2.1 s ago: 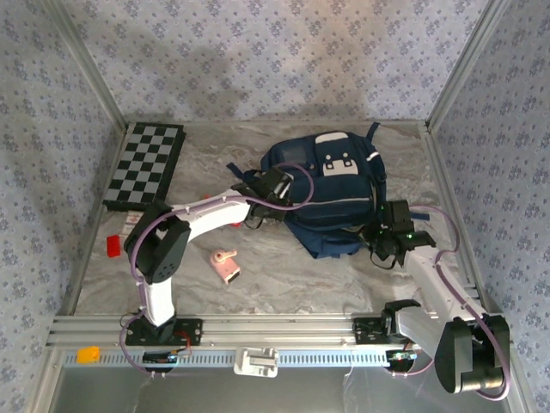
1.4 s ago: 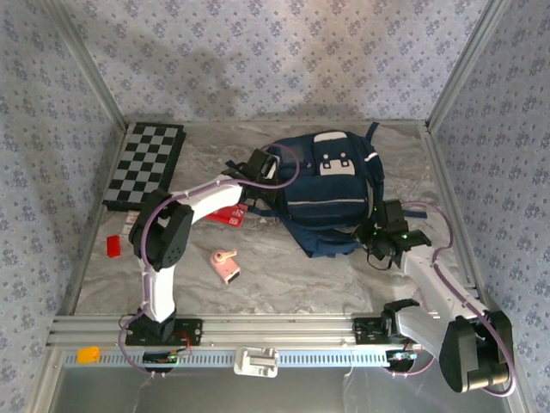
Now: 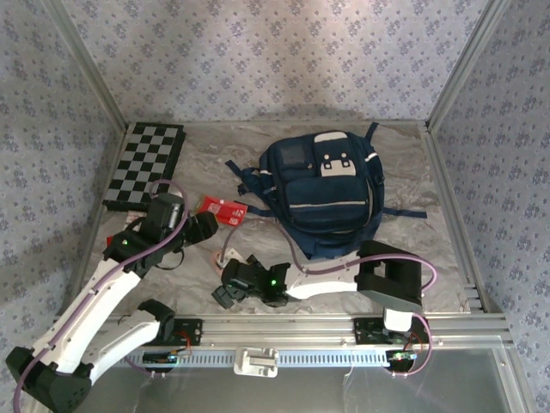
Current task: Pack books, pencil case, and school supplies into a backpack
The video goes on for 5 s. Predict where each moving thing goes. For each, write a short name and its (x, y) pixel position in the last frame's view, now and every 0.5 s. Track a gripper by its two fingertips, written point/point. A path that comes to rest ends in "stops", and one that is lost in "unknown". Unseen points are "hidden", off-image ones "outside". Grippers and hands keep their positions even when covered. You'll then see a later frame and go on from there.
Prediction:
pink pencil sharpener: (225, 266) (225, 266) (225, 266) (225, 266) (227, 264) (229, 261) (232, 257) (295, 217) (338, 227) (370, 236) (363, 233)
left gripper: (214, 218)/(217, 230) (211, 219)/(214, 231) (211, 218)/(213, 230) (210, 212)/(213, 225) (208, 209)/(212, 223) (208, 211)/(211, 225) (207, 213)/(211, 226) (237, 205)/(238, 219) (293, 217)/(289, 229) (331, 223)/(326, 230) (328, 197)/(324, 201)
right gripper: (218, 298)/(232, 286) (218, 288)/(234, 276) (219, 278)/(236, 269) (222, 280)/(238, 271) (224, 281)/(240, 272) (225, 277)/(241, 269) (226, 273)/(242, 265) (287, 232)/(292, 218) (330, 238)/(335, 222) (361, 243)/(367, 226) (354, 240)/(361, 223)

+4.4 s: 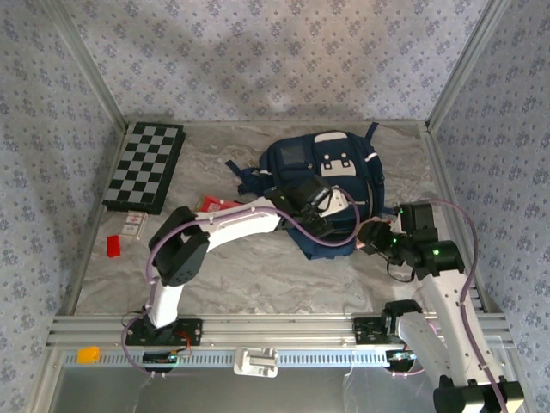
pink pencil sharpener: (370, 235) (366, 235) (356, 228) (326, 200) (320, 186) (320, 187) hidden hidden hidden hidden hidden
left gripper: (333, 226)/(327, 236) (328, 207)/(324, 210) (328, 171)/(325, 174) (327, 169)/(324, 173) (327, 169)/(323, 173) (326, 169)/(323, 173) (309, 167)/(305, 174) (279, 163)/(272, 177) (274, 168)/(264, 180) (283, 173)/(274, 182) (287, 187)/(281, 195)
right gripper: (361, 243)/(367, 225) (357, 242)/(363, 225) (345, 235)/(353, 218) (316, 204)/(323, 190) (312, 191)/(320, 178) (317, 196)/(325, 181) (316, 208)/(325, 193) (311, 224)/(319, 210) (313, 220)/(321, 209) (326, 210)/(330, 204) (327, 210)/(331, 203)

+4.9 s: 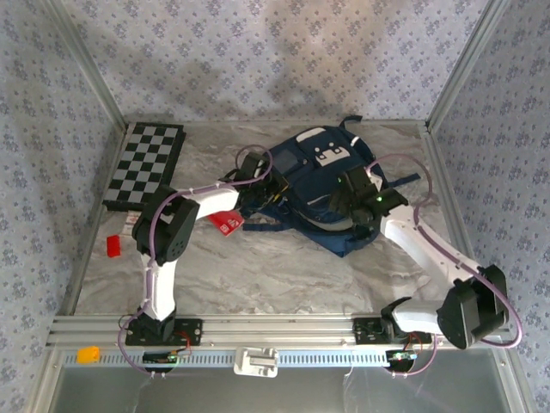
navy blue backpack: (323, 188) (326, 188) (333, 193) (340, 197) stops
left gripper: (287, 188)/(281, 195) (289, 187)/(284, 195) (293, 192)/(287, 200) (296, 198)/(289, 206) (289, 205)/(283, 212) (282, 211)/(277, 218) (278, 211)/(273, 219) (278, 198)/(271, 209) (283, 193)/(275, 205) (307, 213)/(300, 222) (303, 204)/(298, 211)
right gripper: (330, 207)/(333, 201) (311, 226)/(314, 214) (309, 231)/(311, 219) (308, 230)/(310, 220) (296, 221)/(298, 212) (284, 212)/(287, 205) (282, 212)/(285, 206) (297, 229)/(299, 223) (308, 242)/(310, 237) stops

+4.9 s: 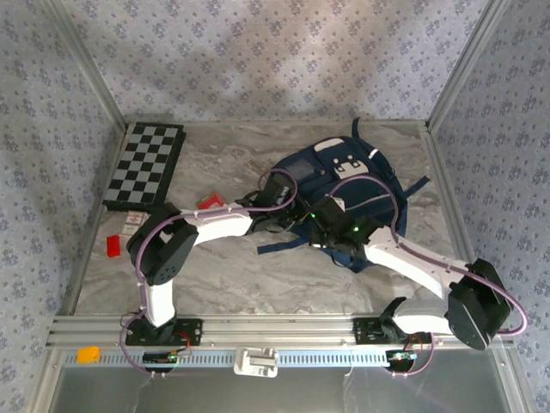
navy blue backpack: (340, 199) (325, 191) (324, 192) (323, 191) (321, 190) (318, 189) (321, 189) (321, 189) (321, 189) (317, 194) (314, 197)
left gripper: (308, 212)/(302, 219) (284, 176)/(283, 181) (291, 201)/(281, 210) (290, 209)/(281, 217) (285, 206)/(280, 211) (271, 176)/(261, 185) (297, 204)/(282, 219) (294, 211)/(285, 223) (295, 209)/(286, 220) (283, 203)/(278, 209) (275, 199)/(271, 206)
right gripper: (311, 244)/(313, 238) (316, 244)/(318, 238) (303, 245)/(305, 240) (301, 246)/(302, 240) (305, 246)/(307, 241) (309, 247)/(311, 242) (307, 248)/(308, 243) (307, 248)/(308, 243) (310, 249)/(312, 244) (333, 241)/(335, 236) (335, 229)/(337, 221)

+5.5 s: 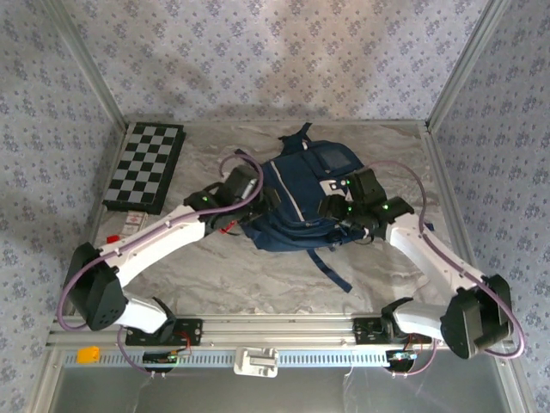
navy blue backpack: (314, 198) (312, 198) (308, 200) (306, 203) (305, 203) (304, 203) (303, 202) (303, 202) (304, 201) (306, 202) (310, 200)
left gripper: (278, 199)/(273, 208) (293, 220)/(288, 227) (307, 234)/(303, 238) (313, 237)/(309, 240) (305, 234)/(300, 238) (296, 232)/(292, 235) (294, 233)/(290, 237) (292, 236)/(288, 239) (289, 231)/(284, 235) (279, 228)/(274, 232) (291, 234)/(287, 237)
right gripper: (321, 213)/(324, 200) (319, 203)/(322, 195) (321, 202)/(323, 196) (320, 204)/(323, 198) (317, 203)/(320, 197) (315, 202)/(318, 196) (312, 202)/(315, 196) (311, 202)/(314, 196) (312, 201)/(315, 195) (317, 200)/(320, 193) (318, 198)/(322, 188)

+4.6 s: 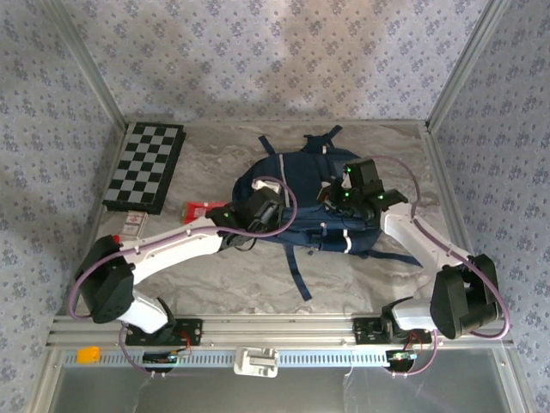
navy blue backpack: (307, 202) (311, 199) (314, 198) (315, 197) (315, 196) (322, 194) (326, 193) (325, 193) (323, 193) (317, 194) (317, 194)
left gripper: (277, 227)/(272, 231) (295, 235)/(290, 239) (302, 239)/(298, 242) (302, 239)/(298, 242) (302, 238)/(297, 242) (287, 245)/(283, 250) (286, 235)/(281, 240) (310, 237)/(303, 246) (334, 238)/(328, 245) (341, 238)/(337, 244) (340, 237)/(336, 243)
right gripper: (318, 200)/(321, 193) (319, 198)/(322, 187) (329, 216)/(322, 195) (332, 226)/(325, 206) (330, 228)/(327, 219) (353, 212)/(347, 202) (353, 222)/(333, 200) (354, 223)/(340, 208) (350, 216)/(343, 206) (346, 214)/(342, 207) (339, 213)/(333, 206)

